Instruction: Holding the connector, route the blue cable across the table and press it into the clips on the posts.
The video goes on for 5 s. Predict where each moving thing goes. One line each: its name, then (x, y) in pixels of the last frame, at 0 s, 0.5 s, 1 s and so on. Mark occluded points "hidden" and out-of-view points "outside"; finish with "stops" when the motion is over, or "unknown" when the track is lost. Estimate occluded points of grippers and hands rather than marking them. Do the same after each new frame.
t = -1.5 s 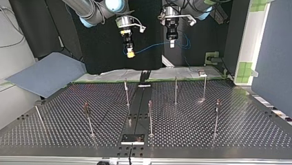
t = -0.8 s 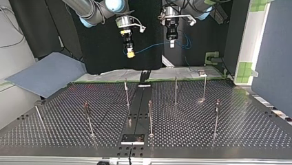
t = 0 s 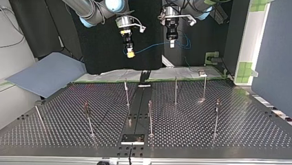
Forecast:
blue cable with connector: (170, 43) (170, 43) (170, 43) (170, 43) (170, 43) (170, 43) (170, 43) (170, 43) (170, 42) (172, 42) (175, 50)
robot's left gripper: (172, 47) (172, 47) (172, 47) (172, 47) (172, 47) (172, 47) (172, 46) (172, 46) (172, 46) (177, 46) (183, 55)
robot's right gripper: (131, 54) (131, 54) (131, 54) (131, 54) (131, 54) (131, 54) (131, 54) (132, 54) (131, 49) (132, 52) (138, 62)

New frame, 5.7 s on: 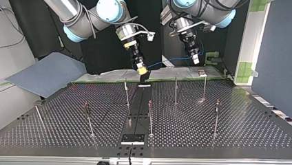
blue cable with connector: (183, 58) (192, 63) (197, 65) (203, 71) (211, 82) (213, 90) (215, 95) (216, 100) (215, 106) stops
robot's left gripper: (197, 63) (213, 70) (215, 74) (222, 81) (234, 87) (232, 95) (235, 100) (238, 108) (234, 115) (234, 115) (237, 109)
robot's right gripper: (143, 70) (147, 77) (157, 84) (166, 86) (169, 91) (171, 100) (172, 101) (171, 105) (168, 111) (167, 111) (168, 108)

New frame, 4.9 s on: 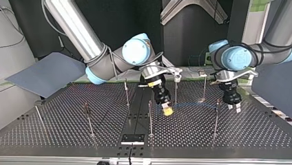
blue cable with connector: (214, 105) (214, 103) (214, 102) (214, 102) (214, 102) (214, 102) (214, 102) (214, 102) (213, 101) (211, 97) (209, 92)
robot's left gripper: (236, 110) (230, 99) (226, 89) (219, 91) (211, 96) (204, 106) (202, 109) (204, 108) (204, 102) (200, 90) (197, 77)
robot's right gripper: (168, 109) (168, 106) (168, 104) (168, 104) (167, 104) (167, 104) (167, 105) (167, 104) (166, 102) (163, 90) (162, 85)

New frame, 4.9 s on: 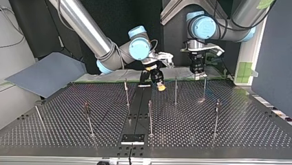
blue cable with connector: (210, 92) (208, 90) (208, 91) (206, 92) (205, 93) (205, 95) (203, 96) (202, 98) (202, 96) (201, 93) (199, 93)
robot's left gripper: (198, 79) (192, 75) (191, 77) (190, 81) (189, 86) (188, 92) (190, 94) (191, 92) (189, 83) (185, 77) (176, 72)
robot's right gripper: (162, 85) (161, 81) (161, 78) (154, 82) (152, 84) (147, 87) (143, 89) stops

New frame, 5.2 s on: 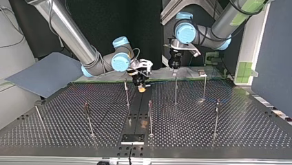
blue cable with connector: (198, 94) (198, 94) (197, 94) (196, 93) (195, 93) (195, 93) (194, 93) (194, 93) (193, 93) (191, 93) (190, 93)
robot's left gripper: (173, 73) (170, 76) (166, 83) (162, 84) (161, 84) (161, 84) (158, 86) (161, 91) (164, 93) (167, 102) (167, 109)
robot's right gripper: (143, 87) (141, 88) (141, 84) (140, 85) (139, 85) (139, 85) (138, 87) (136, 92) (134, 98) (128, 103) (125, 104)

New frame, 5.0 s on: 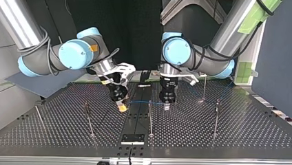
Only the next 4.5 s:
blue cable with connector: (190, 93) (188, 93) (186, 93) (184, 93) stops
robot's left gripper: (167, 109) (168, 118) (170, 123) (167, 116) (165, 106) (160, 97) (147, 92) (139, 95) (132, 103) (133, 112)
robot's right gripper: (125, 104) (121, 110) (112, 115) (107, 117) stops

